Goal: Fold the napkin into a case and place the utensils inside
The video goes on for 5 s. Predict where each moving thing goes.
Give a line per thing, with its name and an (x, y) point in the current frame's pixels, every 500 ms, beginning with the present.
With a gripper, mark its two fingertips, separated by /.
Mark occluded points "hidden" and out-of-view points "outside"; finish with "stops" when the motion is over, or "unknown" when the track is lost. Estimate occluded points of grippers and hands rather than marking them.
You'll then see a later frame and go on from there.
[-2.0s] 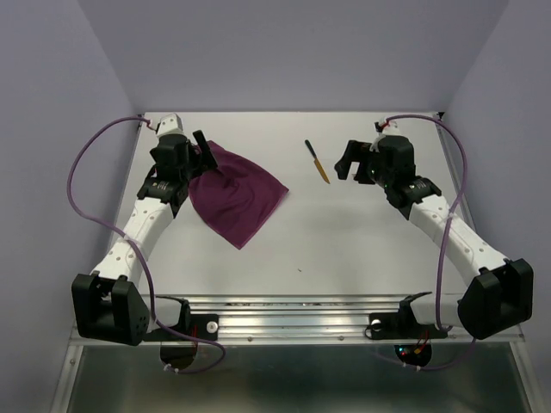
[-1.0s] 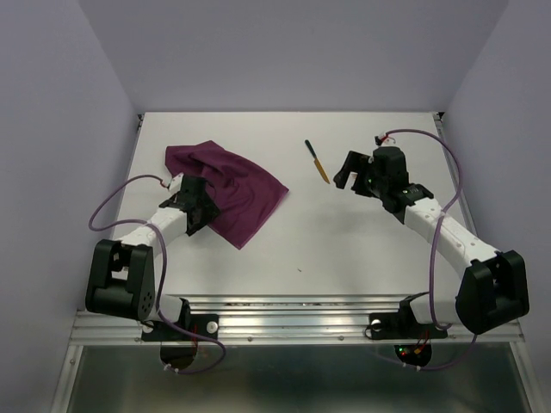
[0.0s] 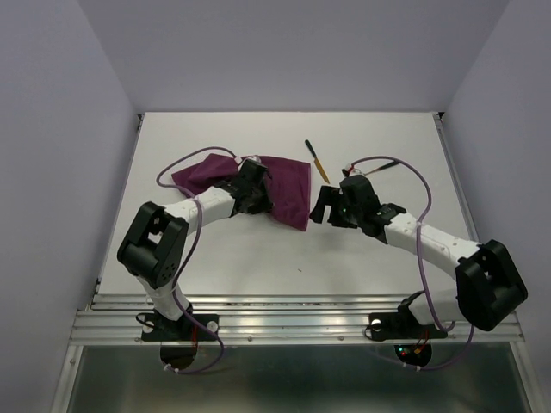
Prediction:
purple cloth napkin: (251, 185) (257, 188) (255, 188) (252, 184) (247, 173) (257, 173) (269, 197) stops
robot's left gripper: (268, 207)/(272, 206) (223, 193)/(234, 188) (213, 209)/(223, 204) (220, 203)/(220, 203) (215, 125)/(215, 125) (207, 181)/(226, 176) (203, 214)/(213, 208) (198, 236)/(209, 226) (205, 239)/(213, 232) (210, 229)/(210, 229) (206, 229)/(206, 229)
robot's right gripper: (311, 215)/(333, 218) (302, 227)/(320, 229) (299, 224)/(305, 224) (302, 223)/(302, 223) (303, 126)/(303, 126) (339, 176)/(339, 176) (348, 224)/(348, 224) (346, 225)/(346, 225) (345, 226)/(345, 226) (335, 227)/(355, 233) (339, 239)/(359, 244)

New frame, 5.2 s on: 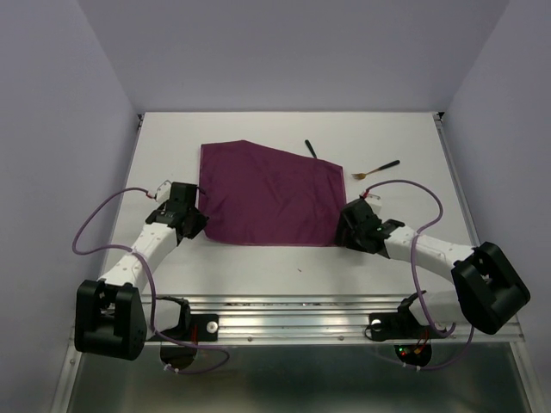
purple cloth napkin: (269, 198) (268, 198) (268, 198) (269, 197) (254, 169) (237, 145) (243, 180) (248, 216) (254, 215) (260, 200) (269, 189)
robot's left gripper: (202, 225)/(202, 225) (202, 225)/(202, 225) (203, 225)/(203, 225) (203, 225)/(203, 225) (186, 125)/(186, 125) (131, 91)/(131, 91) (86, 102)/(86, 102) (154, 130)/(154, 130) (178, 160)/(178, 160) (187, 148)/(187, 148) (193, 144)/(193, 144)
robot's right gripper: (337, 239)/(357, 244) (329, 235)/(342, 238) (333, 234)/(345, 238) (345, 238)/(345, 238) (343, 133)/(343, 133) (364, 93)/(364, 93) (398, 88)/(398, 88) (333, 122)/(333, 122) (312, 142)/(312, 142) (316, 122)/(316, 122) (322, 127)/(322, 127)

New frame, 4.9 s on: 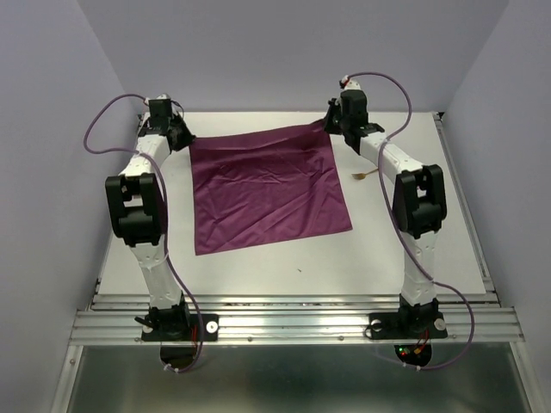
purple cloth napkin: (269, 187) (269, 202) (269, 209) (269, 210) (269, 212) (268, 212) (268, 212) (268, 212) (269, 212) (277, 213) (290, 210)
robot's left gripper: (192, 141)/(192, 141) (192, 172)/(192, 172) (195, 214)/(195, 214) (196, 216)/(196, 216) (198, 225)/(198, 225) (200, 231)/(200, 231) (198, 235)/(204, 229) (190, 226)/(200, 216) (196, 224)/(203, 218) (207, 217)/(215, 212) (225, 201)/(234, 197)
robot's right gripper: (322, 122)/(322, 122) (331, 157)/(331, 157) (337, 193)/(337, 193) (338, 193)/(338, 193) (341, 198)/(341, 198) (341, 206)/(341, 206) (339, 207)/(346, 210) (344, 203)/(355, 206) (338, 212)/(342, 213) (346, 226)/(350, 227) (358, 230)/(364, 233)

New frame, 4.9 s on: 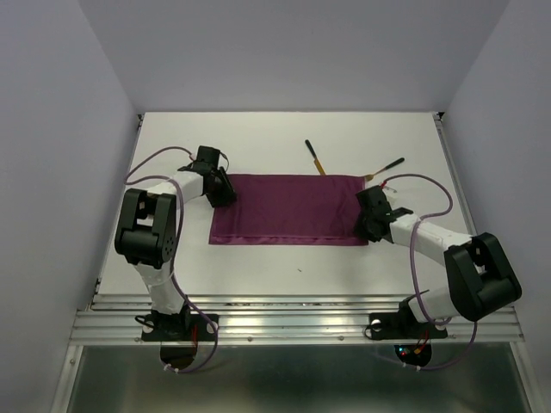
robot's left gripper: (226, 202)/(234, 198) (210, 207)/(219, 202) (212, 236)/(219, 232) (214, 234)/(219, 231) (217, 231)/(217, 231) (215, 229)/(215, 229) (215, 223)/(215, 223) (216, 223)/(218, 222) (218, 224)/(220, 223) (215, 225)/(220, 223) (216, 226)/(216, 226)
robot's right gripper: (357, 231)/(363, 233) (356, 223)/(365, 227) (355, 220)/(364, 224) (354, 221)/(363, 224) (354, 221)/(363, 224) (358, 218)/(370, 223) (363, 225)/(372, 229) (362, 231)/(371, 235) stops

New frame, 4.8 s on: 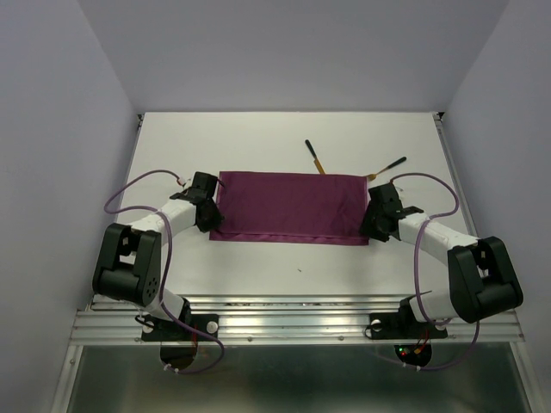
robot's left gripper: (217, 226)/(217, 226) (216, 226)/(216, 226) (217, 226)/(217, 226) (217, 224)/(217, 224) (217, 223)/(217, 223) (217, 215)/(217, 215) (214, 201)/(214, 201) (216, 227)/(216, 227) (216, 225)/(216, 225) (205, 203)/(205, 203) (206, 228)/(206, 228)
robot's right gripper: (362, 231)/(371, 235) (365, 231)/(372, 234) (366, 233)/(368, 234) (368, 233)/(368, 233) (368, 229)/(368, 229) (370, 224)/(370, 224) (376, 211)/(376, 211) (370, 241)/(370, 241) (369, 239)/(369, 239) (367, 218)/(367, 218) (363, 234)/(363, 234)

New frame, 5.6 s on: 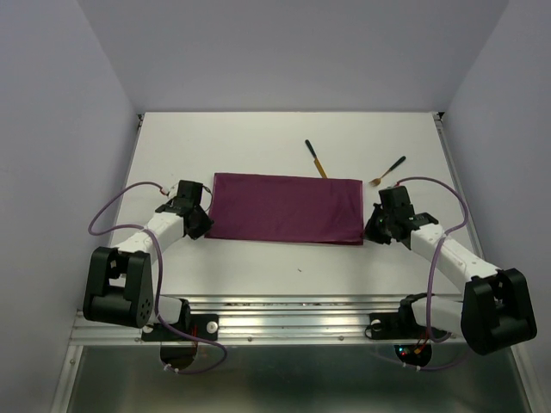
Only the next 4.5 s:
purple cloth napkin: (287, 209) (287, 211) (287, 211) (286, 215) (284, 232) (283, 237) (283, 236) stops
robot's left gripper: (206, 230)/(206, 230) (201, 226)/(211, 219) (235, 184)/(243, 180) (240, 193)/(247, 189) (232, 218)/(239, 215) (263, 200)/(270, 197) (271, 201)/(276, 199) (268, 199)/(273, 197) (265, 197)/(270, 195) (229, 195)/(234, 192)
robot's right gripper: (362, 235)/(362, 235) (365, 228)/(376, 233) (349, 194)/(353, 196) (340, 196)/(343, 197) (342, 216)/(346, 217) (303, 199)/(306, 199) (294, 203)/(296, 203) (330, 198)/(331, 199) (350, 198)/(351, 199) (355, 199)/(356, 200)

